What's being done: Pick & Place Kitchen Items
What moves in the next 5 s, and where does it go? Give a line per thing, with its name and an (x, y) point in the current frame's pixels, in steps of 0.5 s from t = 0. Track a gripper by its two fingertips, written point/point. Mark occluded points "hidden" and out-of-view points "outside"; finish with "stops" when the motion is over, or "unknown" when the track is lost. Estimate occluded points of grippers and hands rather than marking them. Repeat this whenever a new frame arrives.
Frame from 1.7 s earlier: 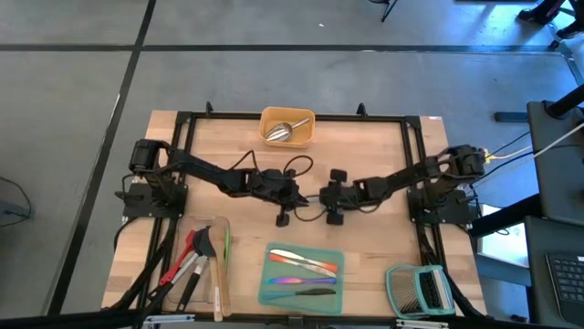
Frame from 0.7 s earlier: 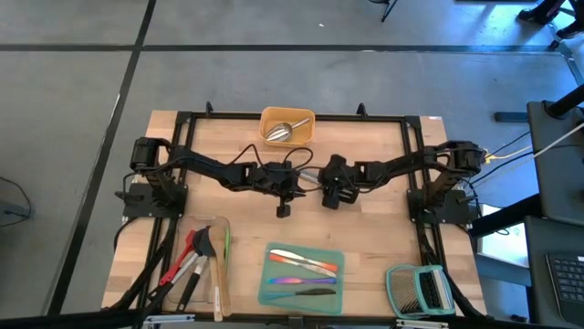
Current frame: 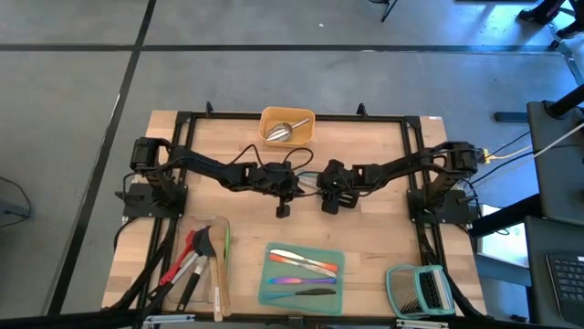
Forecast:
black slotted spatula: (311, 185) (310, 186) (309, 188) (307, 189) (306, 188) (303, 187) (296, 191) (293, 194) (296, 187) (302, 177) (303, 174)
robot's left gripper: (305, 193)/(305, 195) (305, 198)/(305, 200) (306, 200)/(305, 202) (308, 190)/(308, 192) (308, 199)/(308, 201) (277, 209)/(278, 210) (279, 196)/(280, 198) (285, 190)/(285, 203) (294, 186)/(296, 203) (293, 170)/(298, 183) (306, 166)/(310, 179)
robot's right gripper: (319, 195)/(321, 186) (317, 196)/(319, 188) (317, 196)/(318, 192) (316, 198)/(317, 195) (314, 200)/(315, 196) (314, 194)/(315, 190) (307, 196)/(308, 191) (302, 203)/(302, 198) (302, 199)/(302, 194) (310, 183)/(313, 178) (310, 181)/(313, 177)

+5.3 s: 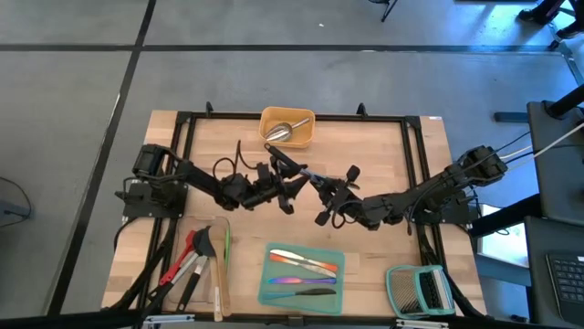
black slotted spatula: (304, 174) (306, 181) (300, 196) (270, 222) (267, 235) (276, 238) (282, 238) (287, 239) (292, 240) (297, 240) (301, 240)
robot's left gripper: (307, 166)/(310, 176) (312, 175)/(313, 178) (307, 192)/(307, 195) (279, 219)/(278, 223) (276, 240)/(274, 244) (287, 243)/(285, 246) (290, 241)/(287, 244) (290, 236)/(288, 239) (294, 230)/(291, 234) (283, 206)/(279, 225) (283, 212)/(281, 230)
robot's right gripper: (311, 181)/(314, 177) (307, 188)/(312, 180) (308, 212)/(313, 196) (306, 227)/(302, 213) (304, 238)/(295, 226) (294, 247)/(285, 235) (296, 254)/(285, 242) (295, 252)/(288, 244) (292, 249)/(289, 245) (288, 245)/(287, 241) (288, 229)/(288, 225)

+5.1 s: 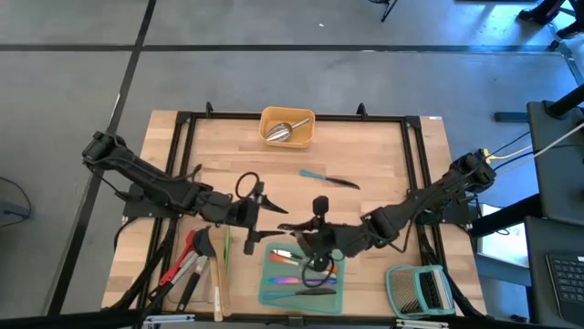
black slotted spatula: (302, 239) (302, 236) (300, 231) (299, 227) (297, 226) (294, 225) (291, 220) (289, 218) (287, 222) (264, 237) (240, 252)
robot's left gripper: (287, 214)/(285, 232) (303, 224)/(300, 243) (292, 212)/(294, 229) (290, 233)/(294, 233) (291, 223)/(293, 220) (287, 223)/(292, 219) (295, 219)/(300, 216) (296, 221)/(297, 220) (291, 230)/(292, 230) (279, 236)/(280, 236) (244, 264)/(245, 263)
robot's right gripper: (290, 229)/(290, 225) (293, 227)/(293, 223) (296, 220)/(296, 217) (296, 215)/(296, 212) (294, 209)/(294, 206) (294, 207)/(294, 204) (293, 196)/(294, 194) (292, 196)/(292, 193) (293, 206)/(298, 195) (304, 221)/(309, 209) (318, 206)/(320, 188)

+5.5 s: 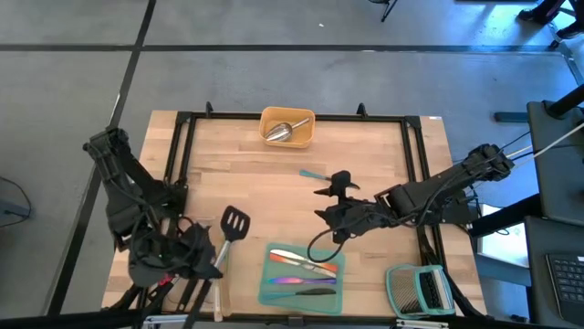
black slotted spatula: (216, 267) (204, 270) (191, 273) (188, 275) (192, 275) stops
robot's left gripper: (221, 276)/(223, 275) (200, 290)/(202, 291) (187, 288)/(190, 288) (189, 285)/(192, 286) (197, 292)/(200, 293) (194, 288)/(198, 289) (189, 284)/(195, 285) (189, 269)/(201, 274) (212, 248)/(222, 257) (245, 240)/(248, 251) (271, 188)/(274, 201)
robot's right gripper: (316, 210)/(315, 192) (314, 217)/(313, 198) (314, 221)/(312, 202) (314, 221)/(312, 202) (315, 221)/(312, 202) (314, 221)/(312, 202) (314, 221)/(312, 202) (314, 221)/(312, 202) (319, 222)/(316, 203) (330, 234)/(323, 215) (340, 206)/(338, 187)

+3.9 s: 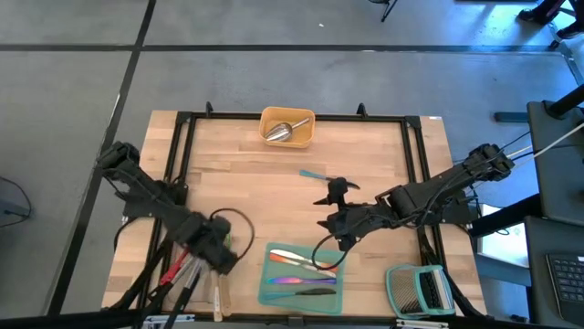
knife with blue handle: (329, 179) (329, 179) (329, 179) (329, 179) (329, 179) (329, 179) (329, 179) (329, 179) (329, 179) (317, 175) (321, 177)
robot's left gripper: (208, 252)/(218, 261) (232, 244)/(237, 255) (268, 203)/(269, 216) (284, 163)/(287, 176) (301, 164)/(302, 176) (311, 161)/(313, 172) (312, 154)/(314, 166) (312, 147)/(315, 159) (324, 165)/(322, 175) (326, 173)/(324, 182) (322, 183)/(321, 188)
robot's right gripper: (318, 222)/(315, 203) (329, 234)/(323, 215) (335, 209)/(332, 190) (343, 207)/(340, 190) (335, 198)/(331, 183) (327, 175)/(329, 160) (329, 168)/(334, 155) (331, 179)/(335, 166) (331, 181)/(334, 168) (331, 184)/(334, 170) (326, 180)/(329, 166)

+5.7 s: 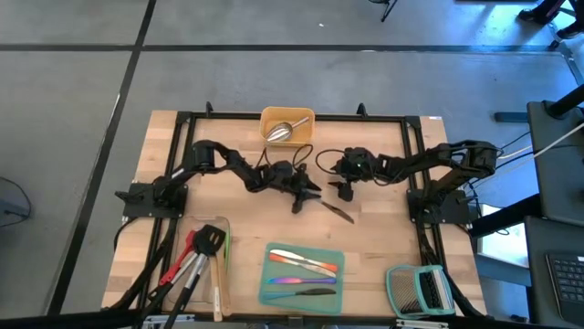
knife with blue handle: (326, 205) (327, 207) (322, 203) (317, 199) (308, 197) (302, 196) stops
robot's left gripper: (317, 196)/(316, 201) (317, 196)/(317, 202) (314, 184)/(315, 188) (312, 188)/(312, 194) (296, 182)/(298, 189) (291, 179)/(294, 186) (299, 195)/(298, 204) (290, 187)/(288, 195) stops
robot's right gripper: (328, 183)/(331, 169) (330, 186)/(332, 172) (331, 187)/(334, 174) (329, 181)/(333, 168) (326, 192)/(327, 177) (320, 197)/(320, 182) (319, 188)/(327, 174) (317, 200)/(321, 184) (313, 195)/(319, 181) stops

